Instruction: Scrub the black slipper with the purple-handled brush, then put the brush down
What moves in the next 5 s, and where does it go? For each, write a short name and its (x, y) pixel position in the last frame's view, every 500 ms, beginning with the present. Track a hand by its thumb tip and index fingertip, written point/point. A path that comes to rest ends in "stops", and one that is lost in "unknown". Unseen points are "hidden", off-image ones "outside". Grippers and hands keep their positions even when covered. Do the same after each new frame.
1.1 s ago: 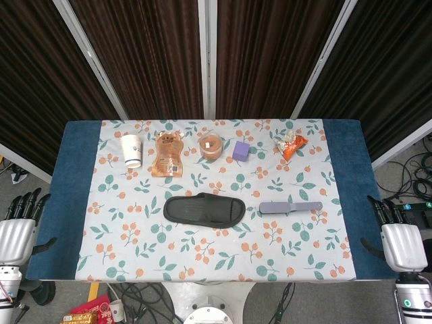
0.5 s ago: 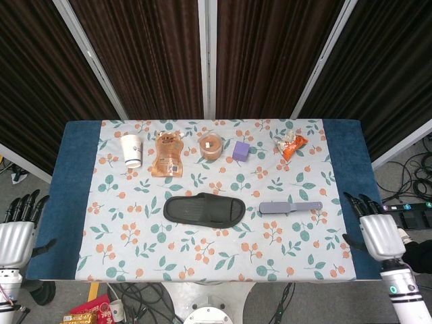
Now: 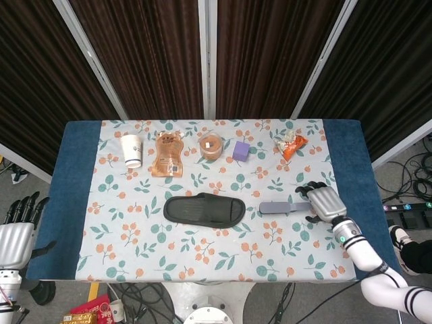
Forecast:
purple-handled brush: (290, 207) (290, 207) (290, 207) (288, 208) (287, 207) (284, 190) (267, 190) (259, 195) (251, 201) (240, 205) (238, 198)
left robot hand: (56, 242)/(49, 198) (55, 242)/(48, 198) (55, 242)/(47, 198) (54, 242)/(46, 198) (55, 241)/(47, 198) (94, 219)/(96, 178) (161, 214)/(182, 176) (178, 220)/(202, 187) (177, 221)/(198, 190) (178, 220)/(195, 194) (178, 221)/(195, 194)
right robot hand: (306, 218)/(296, 191) (301, 217)/(296, 201) (300, 219)/(296, 202) (297, 218)/(294, 203) (295, 211)/(292, 200) (290, 196)/(290, 188) (277, 196)/(273, 186) (270, 199)/(268, 190) (262, 204)/(259, 195) (252, 207)/(247, 198) (250, 200)/(246, 191)
human hand: outside outside outside (50, 318)/(55, 321) (42, 310)/(45, 317) (53, 309)/(53, 320) (47, 317)/(51, 323) (39, 318)/(43, 323) outside outside outside

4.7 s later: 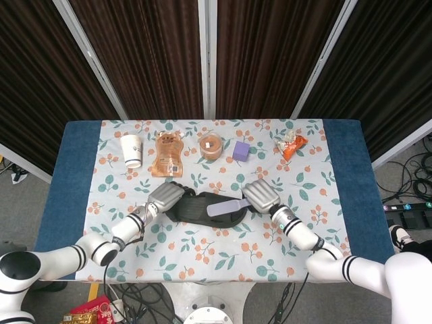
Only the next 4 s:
purple-handled brush: (237, 205) (239, 193) (238, 195) (236, 206) (237, 202) (241, 207) (260, 201) (274, 195) (275, 197)
left robot hand: (178, 221)/(196, 194) (178, 221)/(195, 194) (178, 221)/(195, 195) (178, 221)/(196, 196) (179, 221)/(197, 196) (179, 221)/(197, 196) (180, 217)/(199, 185) (157, 206)/(170, 165) (109, 206)/(112, 162)
right robot hand: (248, 207)/(244, 198) (251, 195)/(247, 186) (249, 197)/(245, 188) (247, 207)/(243, 199) (247, 203)/(243, 194) (252, 208)/(248, 199) (271, 203)/(267, 194) (284, 199)/(282, 189) (309, 202)/(304, 174)
human hand: outside outside (40, 300)/(38, 313) (38, 299)/(36, 311) outside outside (56, 303)/(54, 312) (58, 298)/(65, 305) (64, 295)/(71, 304)

